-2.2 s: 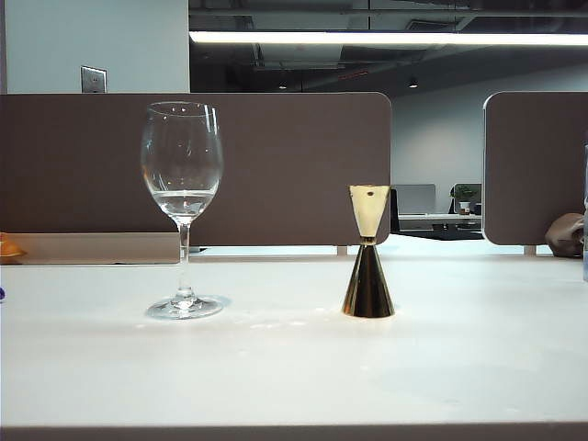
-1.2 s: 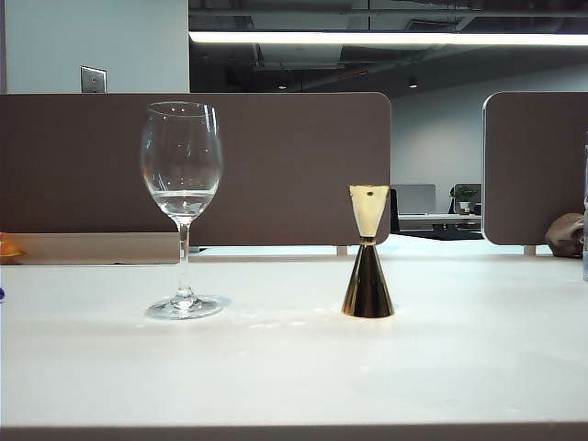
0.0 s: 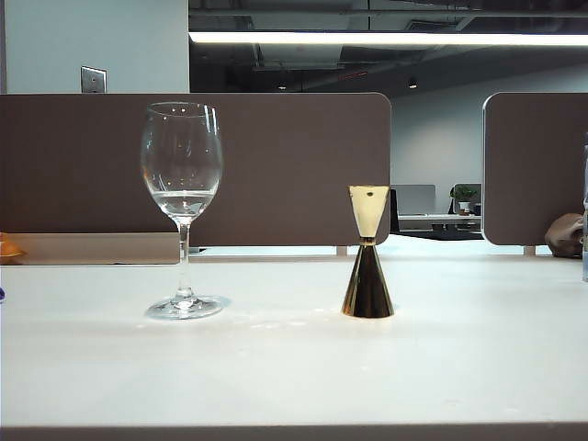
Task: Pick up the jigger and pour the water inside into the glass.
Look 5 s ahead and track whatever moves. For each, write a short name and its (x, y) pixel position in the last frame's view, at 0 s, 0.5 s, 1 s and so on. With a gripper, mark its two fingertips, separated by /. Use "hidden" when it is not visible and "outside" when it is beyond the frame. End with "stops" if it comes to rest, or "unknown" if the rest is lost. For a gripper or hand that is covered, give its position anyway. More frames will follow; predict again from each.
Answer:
robot's right gripper: outside outside (449, 85)/(458, 92) (490, 190)/(500, 192) (452, 174)/(455, 175) (393, 231)/(413, 235) (373, 235)/(400, 240) (366, 242)/(392, 246) (343, 247)/(368, 252) (352, 242)/(364, 244) (354, 243)/(363, 244)

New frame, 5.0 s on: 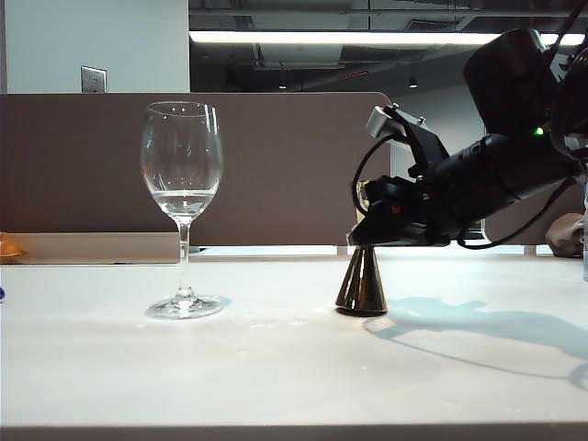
gold metal jigger: (365, 247) (369, 219) (361, 155) (342, 78) (312, 93) (280, 104) (269, 98) (258, 91) (261, 91) (248, 102) (236, 102)
robot's right gripper: (354, 243)/(363, 244) (360, 217)/(368, 218) (348, 144)/(356, 146) (329, 75)/(337, 78) (295, 96)/(303, 98) (259, 102)/(267, 103) (249, 94)/(258, 94) (246, 93)/(254, 92) (248, 94)/(255, 92) (237, 106)/(244, 103) (224, 106)/(230, 102)

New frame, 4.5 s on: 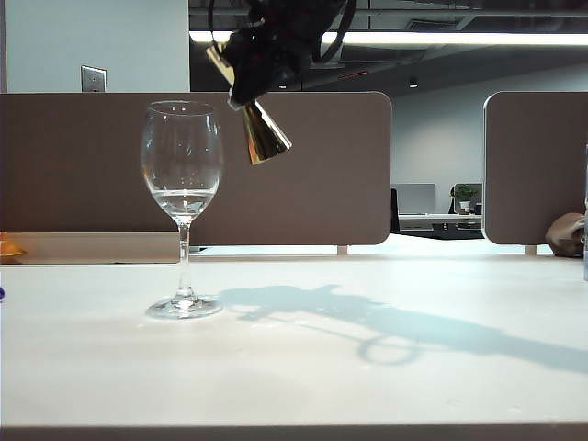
gold metal jigger: (248, 102) (236, 102) (231, 101) (231, 100) (229, 95) (226, 88) (230, 76) (258, 55) (291, 34) (342, 75) (367, 143)
robot's right gripper: (237, 105)/(244, 102) (225, 106)/(231, 103) (224, 106)/(228, 101) (225, 107)/(227, 100) (221, 106)/(221, 98) (219, 95)/(218, 87) (224, 86)/(220, 77) (218, 67)/(213, 57) (270, 29)/(275, 23) (336, 40)/(343, 38) (359, 142)/(368, 142)

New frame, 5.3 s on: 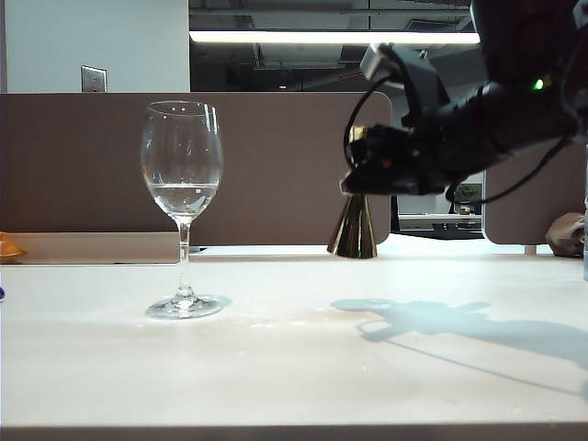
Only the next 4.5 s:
gold metal jigger: (357, 193) (355, 240) (361, 248) stops
robot's right gripper: (347, 187)/(356, 187) (345, 234)/(354, 234) (350, 241)/(361, 241) (337, 253)/(382, 249) (483, 181)/(484, 181) (566, 153)/(571, 153) outside outside outside outside

